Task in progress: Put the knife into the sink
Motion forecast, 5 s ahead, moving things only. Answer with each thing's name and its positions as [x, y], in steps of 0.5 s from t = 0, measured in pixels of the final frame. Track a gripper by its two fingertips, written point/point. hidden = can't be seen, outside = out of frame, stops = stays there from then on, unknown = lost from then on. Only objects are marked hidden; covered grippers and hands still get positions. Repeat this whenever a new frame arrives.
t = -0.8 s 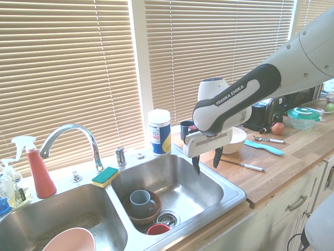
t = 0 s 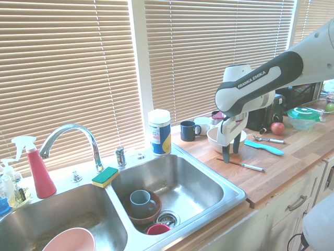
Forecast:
knife with silver handle: [242, 165] [242, 165] [242, 165] [242, 165] [241, 165] [241, 165] [241, 165] [222, 163] [197, 171] [178, 194] [174, 209]
robot gripper: [226, 163]/[235, 153] [236, 168]/[245, 158] [246, 173]/[254, 163] [254, 176]/[262, 167] [253, 175]/[259, 168] [253, 173]/[257, 169] [253, 172]/[255, 169] [232, 171]/[235, 168] [205, 180]/[209, 178] [183, 204]/[187, 202] [180, 220]/[185, 218]

